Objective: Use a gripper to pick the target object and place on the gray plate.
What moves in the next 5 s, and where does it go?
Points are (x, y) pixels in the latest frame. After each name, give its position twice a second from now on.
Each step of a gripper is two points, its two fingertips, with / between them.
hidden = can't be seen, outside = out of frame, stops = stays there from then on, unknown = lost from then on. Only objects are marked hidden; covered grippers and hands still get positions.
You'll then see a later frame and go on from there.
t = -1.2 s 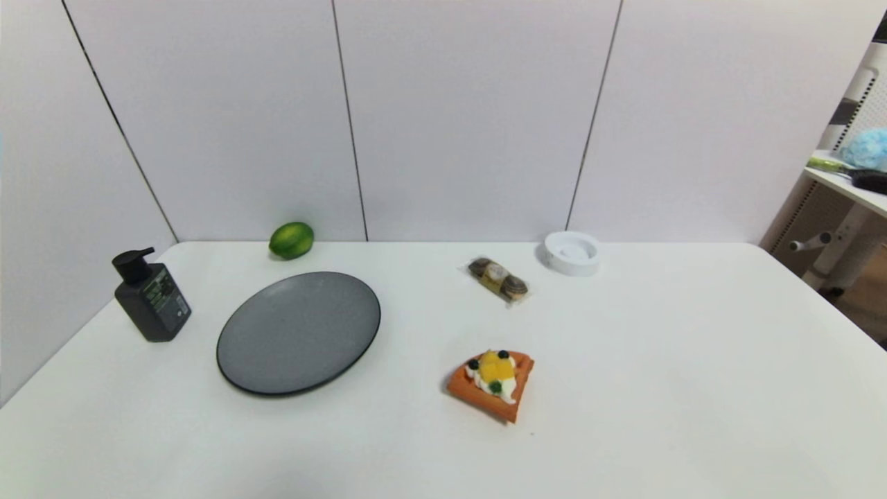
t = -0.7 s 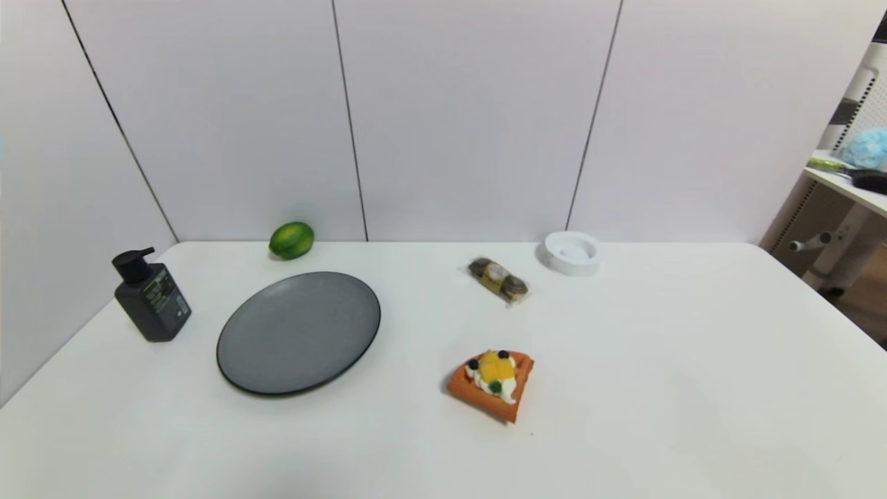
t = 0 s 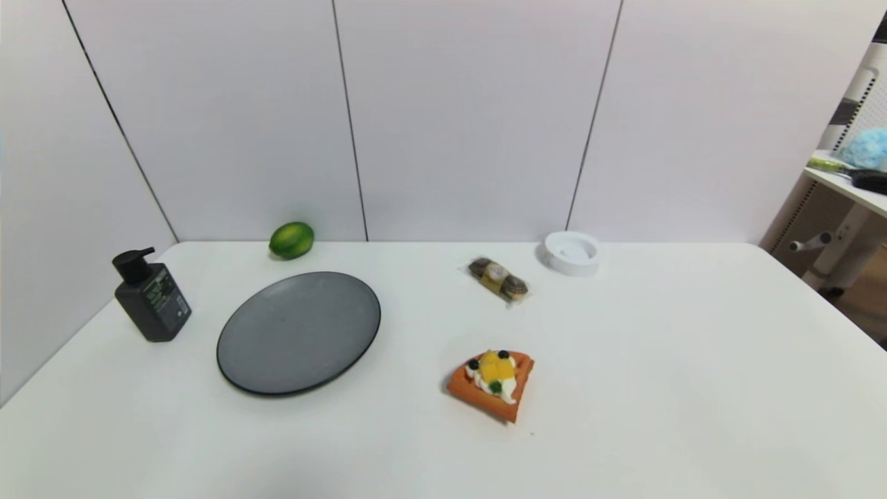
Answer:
black pump bottle: (151, 297) (151, 297) (151, 297) (151, 297) (151, 297) (151, 297) (152, 284) (153, 262) (155, 239) (233, 231) (296, 251)
robot's left gripper: outside outside outside/(88, 212) (49, 323)/(139, 315) (73, 315)/(156, 307) (91, 314)/(169, 307) (128, 308)/(168, 304) (140, 300)/(165, 298) (135, 252)/(161, 252) (235, 224)/(257, 229) (298, 253)/(317, 259)

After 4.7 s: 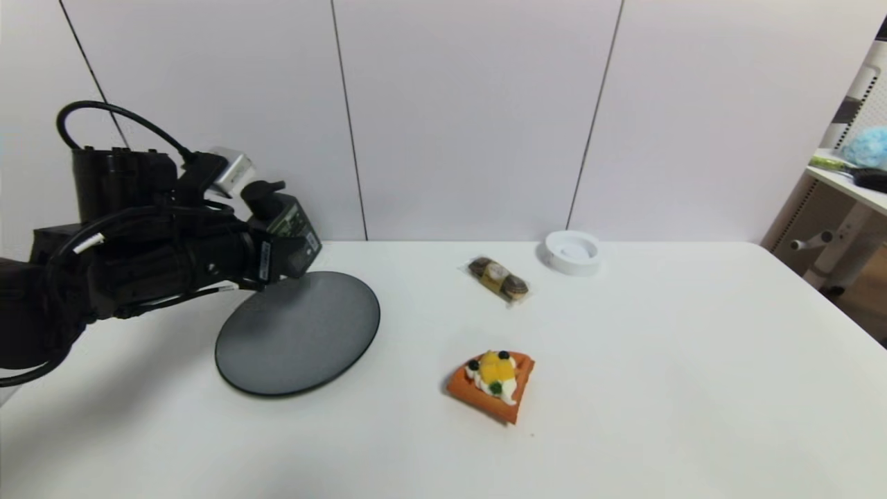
black pump bottle: (283, 230) (306, 269) (303, 295) (301, 296) (297, 300) stops
robot's left gripper: (279, 233)/(299, 239) (304, 270)/(323, 276) (297, 300)/(315, 305) (296, 293)/(314, 299) (290, 288)/(309, 293) (284, 291)/(320, 303) (252, 228)/(305, 244) (93, 197)/(181, 223) outside/(84, 468) outside outside

